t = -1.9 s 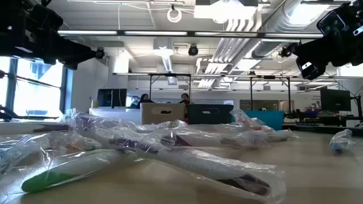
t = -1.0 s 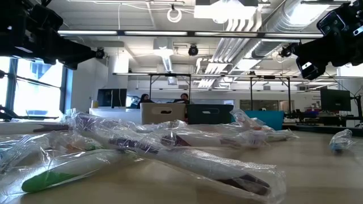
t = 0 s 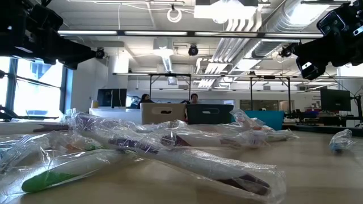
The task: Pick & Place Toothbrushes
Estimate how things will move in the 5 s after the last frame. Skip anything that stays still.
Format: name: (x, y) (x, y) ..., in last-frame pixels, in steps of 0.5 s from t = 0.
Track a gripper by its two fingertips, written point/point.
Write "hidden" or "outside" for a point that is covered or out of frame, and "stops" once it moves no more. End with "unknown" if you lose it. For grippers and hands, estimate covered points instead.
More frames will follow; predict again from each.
robot's left gripper: (96, 61)/(90, 58) (96, 61)/(90, 58) (96, 61)/(90, 58) (96, 61)/(90, 58) (96, 61)/(90, 58) (96, 61)/(90, 57) (96, 61)/(90, 57) (96, 61)/(90, 57) (96, 61)/(90, 57) (96, 61)/(90, 57) (96, 38)/(91, 31)
robot's right gripper: (293, 52)/(293, 52) (293, 52)/(293, 52) (293, 52)/(293, 52) (293, 52)/(293, 52) (293, 52)/(293, 52) (293, 52)/(293, 52) (293, 52)/(293, 52) (293, 52)/(293, 52) (293, 52)/(293, 52) (293, 52)/(293, 52) (292, 30)/(292, 30)

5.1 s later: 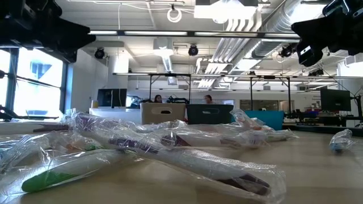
robot's left gripper: (96, 38)/(91, 31) (97, 41)/(93, 35) (98, 55)/(95, 50) (95, 67)/(92, 62) (94, 67)/(92, 63) (94, 68)/(92, 63) (94, 69)/(92, 65) (95, 70)/(93, 66) stops
robot's right gripper: (292, 28)/(292, 28) (283, 30)/(283, 30) (268, 37)/(268, 37) (269, 39)/(269, 39) (293, 43)/(293, 43) (287, 67)/(284, 72) (328, 104)/(312, 112) (351, 135)/(332, 137) (354, 149)/(335, 149) (352, 150)/(335, 149) (347, 150)/(336, 149)

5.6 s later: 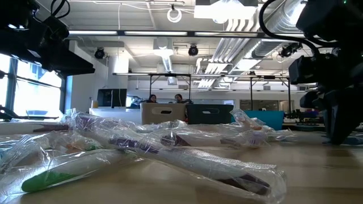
blue toothbrush in clear wrapper: (337, 139) (332, 134) (301, 83) (268, 56) (255, 47) (247, 56) (245, 66) (248, 73) (249, 74) (243, 75) (243, 94)
robot's right gripper: (338, 148)/(337, 148) (325, 134)/(324, 134) (285, 82)/(285, 82) (253, 53)/(253, 53) (244, 45)/(244, 45) (236, 54)/(236, 54) (235, 65)/(235, 65) (239, 71)/(239, 71) (241, 73)/(242, 73) (237, 74)/(237, 73) (237, 94)/(238, 94)

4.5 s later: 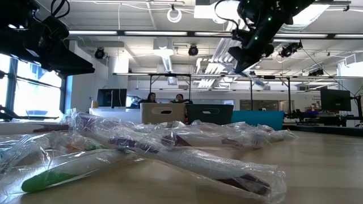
blue toothbrush in clear wrapper: (243, 75) (243, 94) (247, 102) (249, 106) (252, 110) (252, 110) hidden hidden hidden hidden hidden
robot's right gripper: (237, 74)/(237, 73) (237, 94)/(238, 94) (243, 102)/(243, 102) (244, 106)/(244, 106) (245, 110)/(245, 110) (246, 110)/(247, 110) (246, 111)/(248, 108) (242, 100)/(243, 98) (230, 85)/(231, 84) (216, 76)/(216, 76) (241, 90)/(241, 90)

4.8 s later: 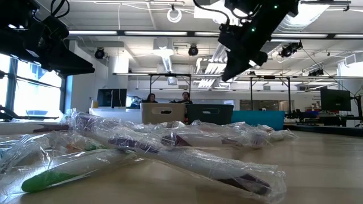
robot's right gripper: (225, 82)/(225, 82) (266, 96)/(266, 96) (286, 110)/(286, 110) (279, 114)/(279, 114) (281, 116)/(281, 116) (277, 118)/(277, 118) (272, 106)/(272, 106) (256, 87)/(256, 87) (234, 66)/(234, 66) (229, 54)/(229, 54) (215, 58)/(215, 58)

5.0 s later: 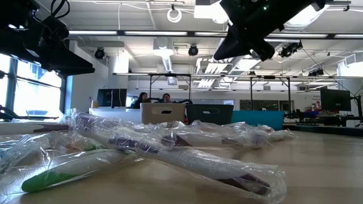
robot's left gripper: (94, 72)/(92, 68) (95, 69)/(93, 66) (95, 69)/(93, 65) (96, 65)/(94, 62) (97, 61)/(95, 57) stops
robot's right gripper: (215, 58)/(215, 58) (214, 58)/(214, 58) (214, 59)/(215, 59) (212, 56)/(212, 56) (208, 47)/(208, 47) (210, 46)/(210, 46) (206, 68)/(206, 68) (209, 84)/(209, 84) (215, 89)/(220, 90) (214, 90)/(219, 91) (211, 89)/(217, 91)

